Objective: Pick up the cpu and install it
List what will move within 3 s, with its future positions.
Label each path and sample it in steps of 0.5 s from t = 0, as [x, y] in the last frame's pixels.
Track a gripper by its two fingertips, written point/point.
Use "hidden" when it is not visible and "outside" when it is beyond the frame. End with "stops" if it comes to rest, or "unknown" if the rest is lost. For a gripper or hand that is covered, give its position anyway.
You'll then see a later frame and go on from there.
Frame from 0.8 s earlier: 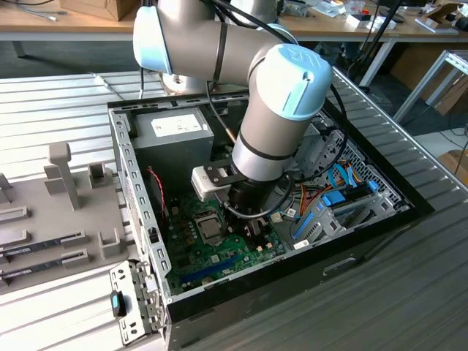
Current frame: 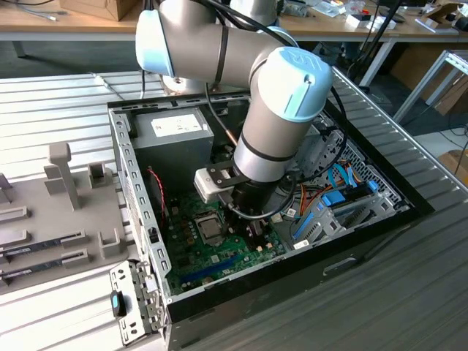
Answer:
gripper: [228, 234]/[229, 234] [230, 234]/[230, 234] [233, 232]/[233, 233] [233, 230]/[233, 230] [233, 225]/[233, 225] [235, 221]/[235, 221] [238, 218]/[238, 219]

